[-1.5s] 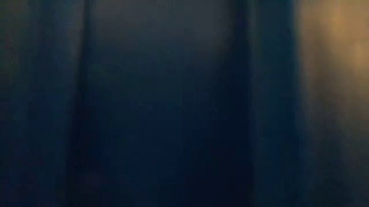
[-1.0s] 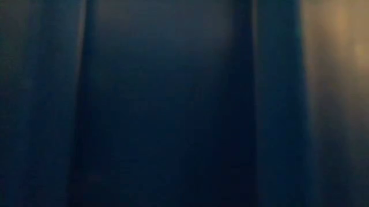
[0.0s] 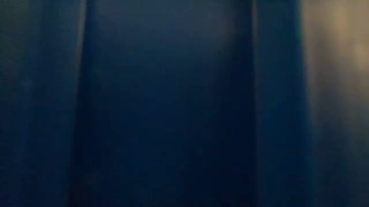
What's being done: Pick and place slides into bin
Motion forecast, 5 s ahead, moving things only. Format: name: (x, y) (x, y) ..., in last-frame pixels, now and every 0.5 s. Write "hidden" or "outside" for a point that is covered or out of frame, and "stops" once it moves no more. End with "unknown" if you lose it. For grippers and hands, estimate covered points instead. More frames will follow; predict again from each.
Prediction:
blue ribbed plastic bin: (184, 103) (164, 103) (143, 103) (127, 103) (154, 103) (195, 103) stops

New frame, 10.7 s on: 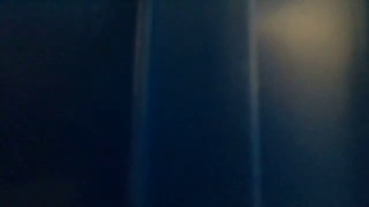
blue ribbed plastic bin: (196, 103) (196, 103) (196, 103) (196, 103) (196, 103) (196, 103) (198, 103) (202, 103) (206, 103) stops

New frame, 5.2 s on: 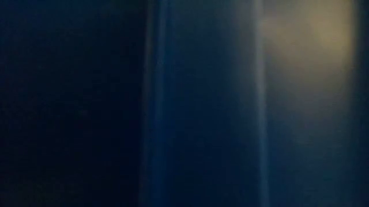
blue ribbed plastic bin: (206, 103) (206, 103) (205, 103) (195, 103) (186, 103) stops

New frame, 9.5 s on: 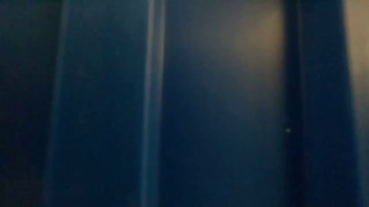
blue ribbed plastic bin: (184, 103) (184, 103) (184, 103) (184, 103) (184, 103) (198, 103) (201, 103) (191, 103) (184, 103) stops

